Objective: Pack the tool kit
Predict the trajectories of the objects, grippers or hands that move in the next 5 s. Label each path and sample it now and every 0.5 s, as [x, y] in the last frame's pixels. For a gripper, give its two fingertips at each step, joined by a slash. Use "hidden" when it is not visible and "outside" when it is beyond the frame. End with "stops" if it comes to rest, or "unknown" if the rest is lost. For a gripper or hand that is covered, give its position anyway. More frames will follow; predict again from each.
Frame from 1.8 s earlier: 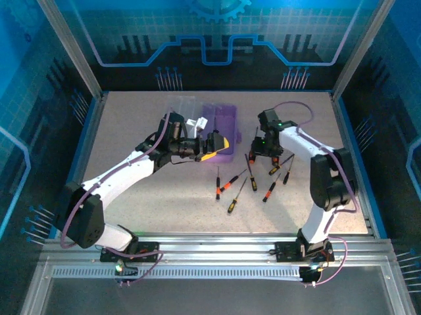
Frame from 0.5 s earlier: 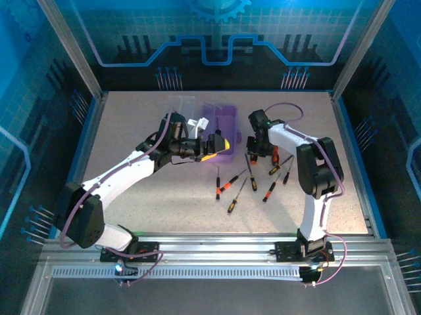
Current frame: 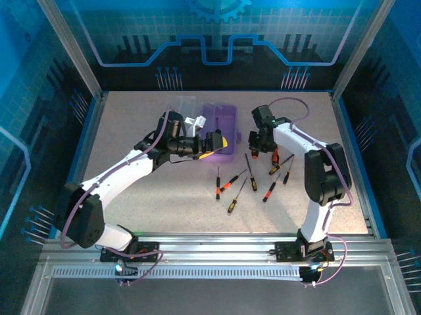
black and red screwdriver: [255, 140] [255, 145] [255, 146] [255, 136] [227, 114] [224, 123] [225, 125] [225, 127] [225, 129] [223, 130] [222, 132]
green-handled screwdriver: [218, 133] [220, 134] [220, 134] [220, 134] [220, 134] [220, 134] [220, 134] [220, 134] [218, 134] [214, 134] [210, 134]
robot's left gripper: [214, 151]/[226, 145] [212, 149]/[225, 143] [212, 149]/[225, 143] [209, 147]/[221, 140] [167, 131]/[179, 118] [167, 132]/[179, 118] [167, 132]/[179, 119] [167, 132]/[179, 118] [168, 131]/[180, 117] [175, 132]/[187, 120] [216, 156]/[229, 150]
robot's right gripper: [254, 147]/[258, 148] [253, 153]/[257, 153] [251, 155]/[259, 156] [252, 147]/[258, 147] [225, 125]/[230, 125] [221, 132]/[227, 133] [218, 134]/[224, 135] [218, 135]/[228, 136] [220, 119]/[227, 120] [247, 127]/[253, 127] [270, 149]/[280, 151]

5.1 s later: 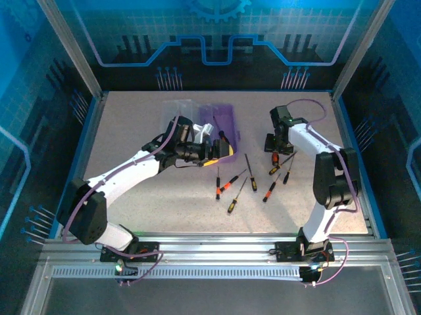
red-handled screwdriver: [275, 150] [275, 150] [275, 148] [273, 142] [265, 134] [246, 133] [228, 132] [219, 134] [216, 137] stops
robot's left gripper: [218, 159]/[232, 153] [219, 158]/[233, 153] [219, 159]/[232, 154] [218, 158]/[232, 154] [198, 141]/[211, 133] [184, 134]/[197, 123] [185, 133]/[197, 122] [185, 134]/[197, 122] [185, 133]/[197, 121] [185, 133]/[197, 121] [180, 131]/[193, 120]
robot's right gripper: [270, 150]/[280, 151] [272, 154]/[281, 156] [272, 156]/[278, 157] [271, 152]/[277, 153] [258, 137]/[264, 138] [225, 129]/[230, 129] [221, 136]/[226, 137] [217, 140]/[223, 140] [217, 140]/[224, 140] [225, 128]/[229, 128] [253, 148]/[256, 148]

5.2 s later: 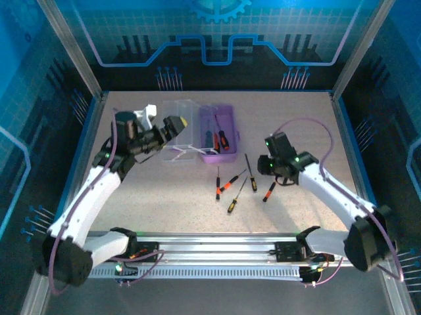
black and yellow screwdriver: [251, 173] [251, 173] [251, 173] [251, 173] [251, 173] [245, 166] [239, 158] [232, 149] [206, 131] [200, 125] [195, 124]
robot's left gripper: [173, 134]/[186, 123] [166, 165]/[177, 155] [169, 176]/[179, 165] [174, 182]/[183, 171] [182, 186]/[193, 175] [187, 182]/[198, 171] [187, 180]/[198, 170] [166, 181]/[179, 169] [154, 188]/[168, 174] [157, 187]/[172, 173] [158, 187]/[172, 173]
robot's right gripper: [262, 165]/[268, 165] [260, 173]/[267, 173] [251, 171]/[257, 171] [249, 180]/[255, 179] [250, 180]/[256, 179] [253, 184]/[257, 183] [254, 182]/[257, 182] [242, 168]/[245, 167] [208, 146]/[211, 146] [199, 137]/[202, 138] [194, 134]/[198, 135]

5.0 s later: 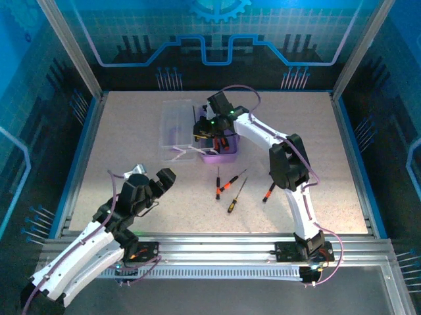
black and yellow screwdriver: [237, 196] [237, 196] [237, 196] [237, 196] [237, 196] [236, 195] [244, 193] [249, 189] [252, 181] [252, 175] [244, 161]
robot's left gripper: [158, 187]/[172, 173] [160, 186]/[175, 173] [166, 182]/[180, 170] [176, 181]/[189, 170] [180, 181]/[193, 171] [177, 178]/[189, 168] [176, 179]/[189, 169] [178, 173]/[191, 164] [179, 169]/[193, 160] [176, 170]/[191, 161] [166, 156]/[183, 146]
robot's right gripper: [194, 134]/[198, 135] [194, 133]/[199, 135] [224, 131]/[229, 132] [238, 188]/[247, 187] [230, 201]/[241, 201] [232, 200]/[239, 200] [246, 199]/[251, 199] [248, 197]/[251, 197] [254, 185]/[257, 185] [254, 184]/[257, 185] [244, 166]/[246, 167]

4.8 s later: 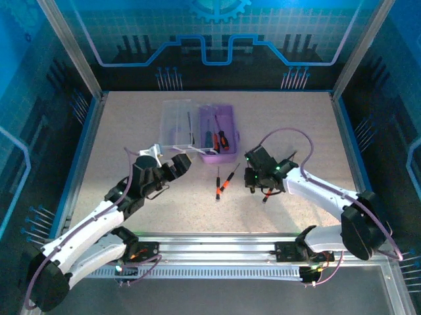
black and yellow screwdriver: [249, 172] [235, 145] [223, 137] [211, 130] [200, 124] [196, 127] stops
robot's left gripper: [172, 167]/[188, 158] [159, 156]/[176, 144] [168, 159]/[183, 145] [168, 160]/[182, 147] [166, 162]/[179, 149] [161, 166]/[174, 152] [162, 167]/[175, 154] [166, 168]/[180, 155] [189, 163]/[204, 155] [206, 166]/[223, 162] [207, 167]/[224, 164]
robot's right gripper: [250, 179]/[253, 179] [236, 153]/[238, 153] [219, 138]/[221, 139] [211, 131]/[213, 131] [200, 131]/[202, 132] [194, 133]/[198, 134] [195, 133]/[200, 135] [214, 127]/[217, 128] [275, 153]/[281, 156] [285, 171]/[292, 175] [285, 175]/[291, 178]

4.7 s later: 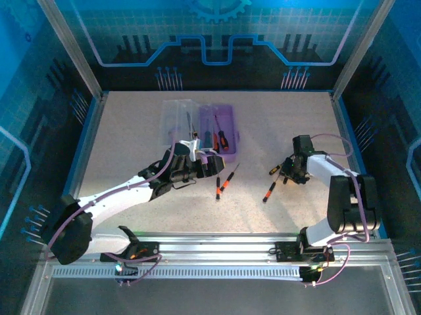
black and yellow screwdriver: [289, 169] [290, 167] [291, 165] [282, 153] [255, 138] [223, 129] [202, 126] [199, 129] [197, 131] stops
robot's left gripper: [206, 166]/[223, 163] [207, 167]/[224, 164] [207, 168]/[224, 165] [205, 167]/[223, 164] [177, 165]/[194, 156] [152, 175]/[169, 162] [151, 177]/[168, 163] [151, 177]/[169, 163] [153, 178]/[170, 164] [154, 178]/[171, 164] [158, 180]/[174, 168]
robot's right gripper: [284, 174]/[291, 177] [286, 175]/[289, 177] [288, 172]/[290, 173] [285, 166]/[286, 167] [258, 148]/[260, 149] [214, 140]/[216, 140] [202, 137]/[204, 137] [201, 137]/[203, 137] [199, 137]/[203, 137] [201, 127]/[205, 128] [240, 141]/[246, 143]

